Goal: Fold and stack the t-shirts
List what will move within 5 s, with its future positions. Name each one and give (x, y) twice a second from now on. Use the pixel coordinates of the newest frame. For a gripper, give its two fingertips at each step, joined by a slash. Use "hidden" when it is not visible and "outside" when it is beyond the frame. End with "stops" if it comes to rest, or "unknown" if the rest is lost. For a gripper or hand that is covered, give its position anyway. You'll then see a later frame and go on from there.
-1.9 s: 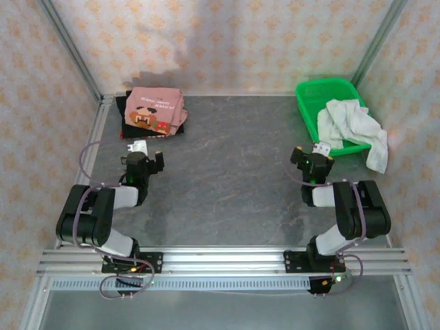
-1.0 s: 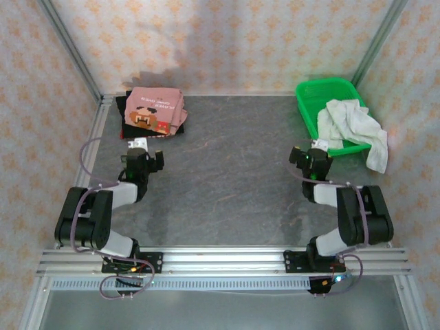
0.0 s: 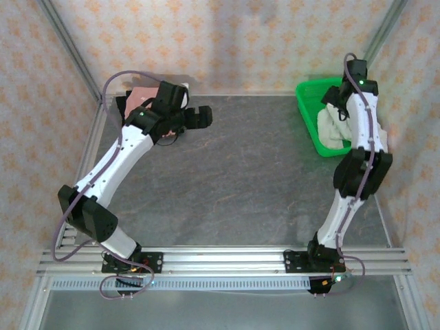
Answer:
white t-shirt with black print: (353, 129) (352, 129) (351, 129) (337, 120) (302, 79) (246, 115) (236, 152) (237, 165) stops
robot's left gripper: (181, 117)/(206, 115) (183, 114)/(208, 115) (169, 113)/(196, 112) (166, 117)/(194, 116) (169, 115)/(195, 114) (145, 97)/(174, 93) (159, 159)/(184, 158) (170, 163)/(191, 156) (180, 146)/(192, 140) (175, 145)/(187, 139) (177, 141)/(185, 136)
robot's right gripper: (329, 102)/(350, 114) (332, 121)/(347, 128) (342, 118)/(343, 118) (328, 95)/(328, 95) (303, 59)/(303, 59) (268, 47)/(268, 47) (257, 165)/(259, 167) (258, 162)/(277, 171) (263, 194)/(285, 204) stops

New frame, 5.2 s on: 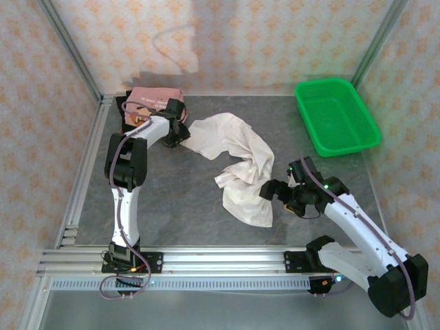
white t-shirt with black print: (237, 165) (237, 165) (237, 166) (236, 167) (232, 163) (228, 164) (224, 167) (227, 159) (223, 168) stops
robot's left gripper: (177, 142)/(184, 138) (179, 141)/(179, 141) (179, 135)/(179, 135) (175, 130)/(175, 130) (154, 126)/(154, 126) (130, 131)/(131, 131) (117, 141)/(118, 141) (117, 139)/(117, 139) (126, 157)/(126, 157) (128, 160)/(128, 160) (129, 162)/(129, 162)
robot's right gripper: (263, 195)/(285, 206) (265, 201)/(287, 211) (264, 220)/(278, 224) (269, 224)/(274, 226) (285, 193)/(285, 193) (328, 175)/(328, 175) (331, 146)/(331, 146) (333, 117)/(333, 117) (285, 155)/(299, 161) (265, 203)/(275, 209) (265, 201)/(273, 205)

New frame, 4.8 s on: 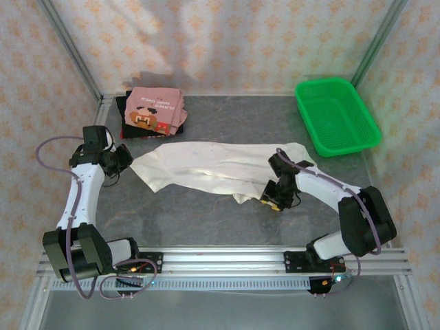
white t-shirt with black print: (224, 168) (224, 168) (221, 166) (217, 143) (210, 116) (210, 110) (224, 99) (201, 71) (221, 124) (236, 160) (236, 176)
robot's left gripper: (128, 161)/(129, 161) (129, 162)/(129, 162) (129, 161)/(129, 161) (106, 97)/(107, 97) (70, 39)/(70, 39) (64, 16)/(64, 16) (108, 9)/(108, 9) outside (116, 103)/(116, 103) (127, 188)/(127, 188) (118, 208)/(118, 208)
robot's right gripper: (265, 202)/(272, 206) (266, 201)/(274, 205) (273, 196)/(273, 196) (309, 119)/(309, 119) (336, 75)/(336, 75) (340, 64)/(340, 64) (334, 50)/(334, 50) (336, 41)/(336, 41) (326, 137)/(326, 137) (326, 191)/(326, 191) (326, 211)/(326, 211)

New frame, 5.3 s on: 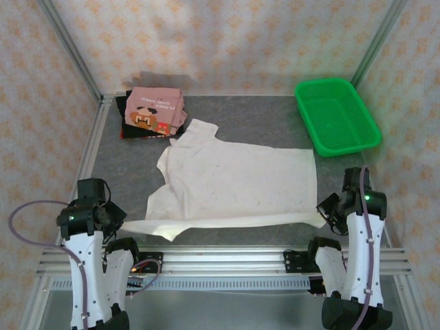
white t-shirt with black print: (234, 184) (227, 177) (219, 170) (218, 136) (213, 85) (107, 148) (109, 136) (198, 117) (241, 147) (245, 187) (246, 190)
robot's left gripper: (115, 224)/(115, 224) (112, 209)/(112, 209) (115, 199)/(115, 199) (69, 50)/(69, 50) (49, 51)/(49, 51) (45, 44)/(45, 44) (108, 61)/(108, 61) (208, 6)/(208, 6) (160, 78)/(160, 78) (163, 161)/(163, 161) (161, 163)/(161, 163)
robot's right gripper: (326, 217)/(326, 217) (327, 210)/(327, 210) (323, 202)/(323, 202) (358, 67)/(358, 67) (388, 37)/(388, 37) (407, 15)/(407, 15) (305, 105)/(310, 115) (309, 113)/(318, 129) (311, 123)/(321, 140) (281, 166)/(292, 178) (295, 181)/(305, 190)

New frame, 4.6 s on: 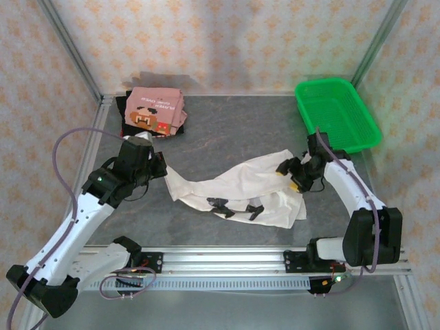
white t-shirt with black print: (246, 190) (246, 190) (246, 190) (246, 189) (245, 157) (245, 125) (251, 101) (261, 82) (244, 84) (240, 133) (236, 174)
robot's left gripper: (162, 161)/(162, 161) (160, 163)/(160, 163) (158, 165)/(158, 165) (155, 165)/(155, 165) (130, 90)/(130, 90) (96, 42)/(96, 42) (129, 30)/(129, 30) (132, 4)/(132, 4) (127, 12)/(127, 12) (139, 137)/(140, 137) (130, 190)/(130, 190)
robot's right gripper: (279, 174)/(290, 185) (295, 179)/(303, 187) (292, 179)/(297, 184) (300, 167)/(300, 167) (338, 81)/(338, 81) (395, 20)/(395, 20) (385, 23)/(385, 23) (386, 14)/(386, 14) (379, 49)/(379, 49) (334, 165)/(334, 165) (332, 202)/(332, 202)

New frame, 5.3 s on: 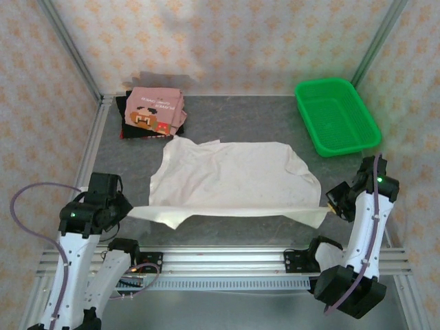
robot's left gripper: (120, 209)/(120, 209) (123, 200)/(123, 200) (138, 184)/(138, 184) (149, 175)/(149, 175) (154, 170)/(154, 170) (147, 172)/(147, 172) (154, 165)/(154, 165) (163, 162)/(163, 162) (146, 159)/(164, 152) (144, 204)/(157, 197) (152, 198)/(153, 198)
robot's right gripper: (332, 207)/(332, 207) (329, 207)/(329, 207) (328, 202)/(328, 202) (327, 200)/(327, 200) (325, 199)/(325, 199) (316, 196)/(316, 196) (318, 196)/(318, 196) (317, 192)/(320, 194) (304, 168)/(322, 183) (281, 189)/(299, 203) (286, 194)/(306, 208)

